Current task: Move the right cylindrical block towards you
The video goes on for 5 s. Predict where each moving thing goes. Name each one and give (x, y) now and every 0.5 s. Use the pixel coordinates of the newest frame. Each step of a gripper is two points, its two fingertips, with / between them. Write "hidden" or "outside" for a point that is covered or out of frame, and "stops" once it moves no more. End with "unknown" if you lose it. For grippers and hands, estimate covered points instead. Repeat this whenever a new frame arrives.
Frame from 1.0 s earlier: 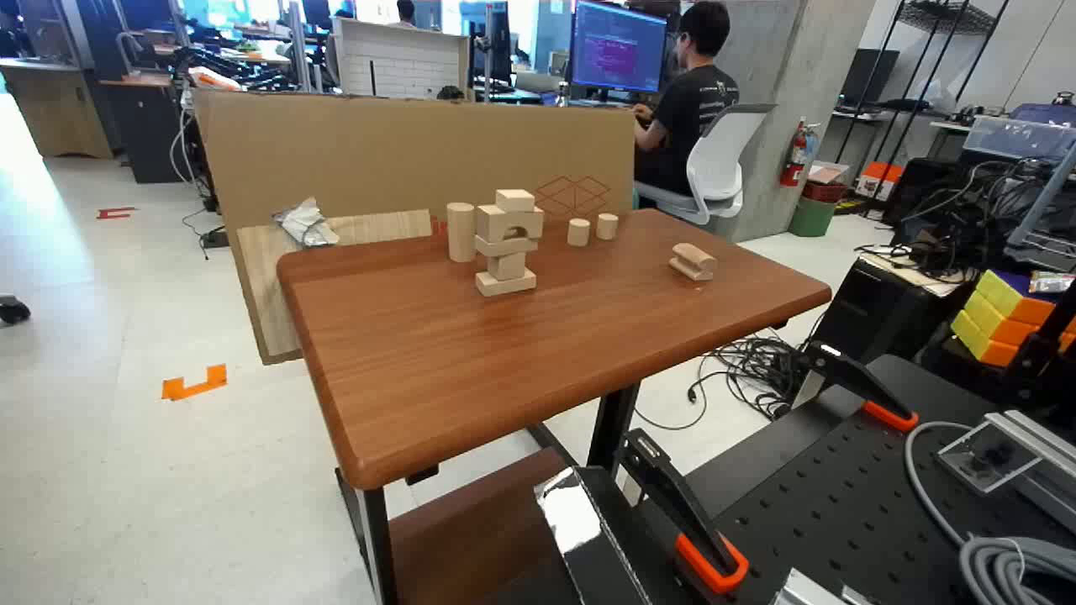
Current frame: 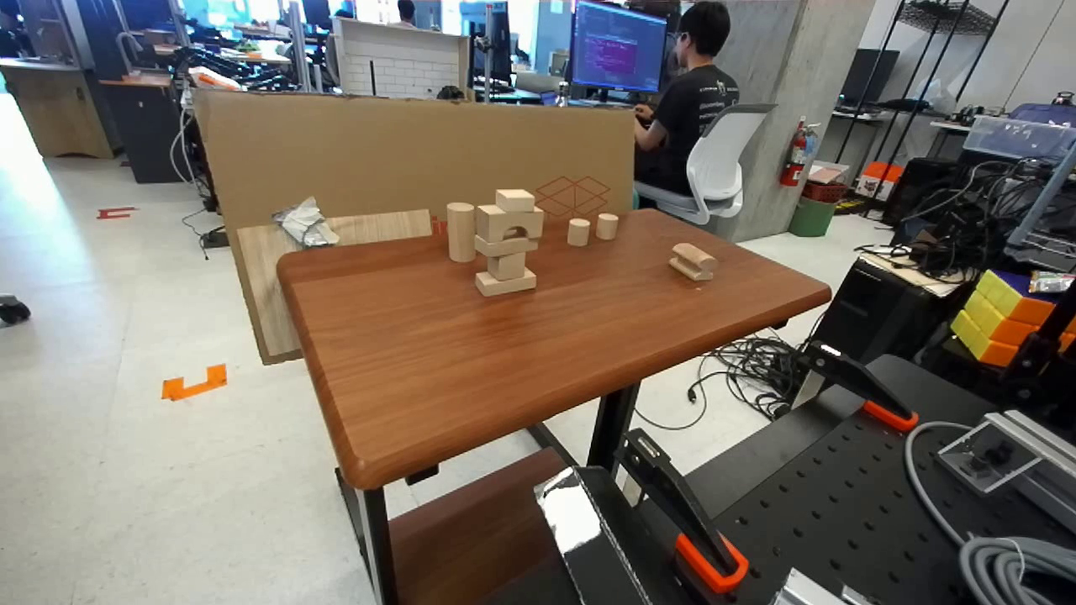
small wooden cylinder block: (607, 227) (607, 227) (607, 227) (607, 227) (607, 227) (607, 227) (607, 227) (607, 227) (607, 227) (613, 221) (640, 217)
gripper: outside outside (695, 78)/(653, 88) (647, 156)/(609, 163) (652, 174)/(615, 182) (649, 195)/(613, 204) (635, 205)/(599, 214) (633, 212)/(597, 220) (623, 219)/(600, 225) (619, 224)/(606, 227) (646, 205)/(633, 208)

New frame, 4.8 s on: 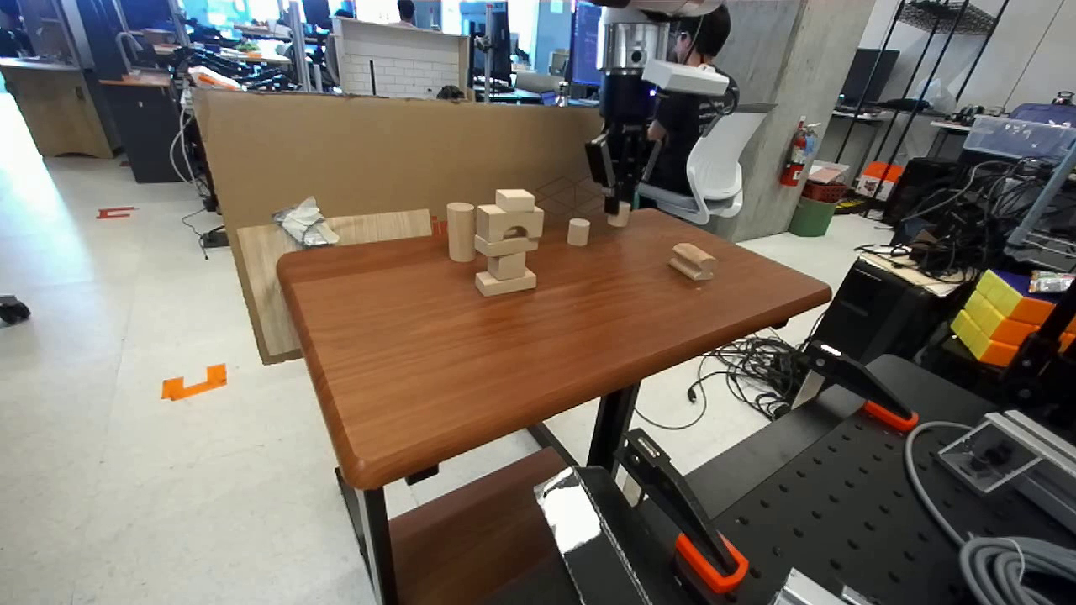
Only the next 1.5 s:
small wooden cylinder block: (619, 213) (672, 221) (683, 228) (691, 235)
gripper: (626, 212)/(613, 215) (681, 217)/(669, 220) (703, 237)/(690, 240) (705, 231)/(673, 239)

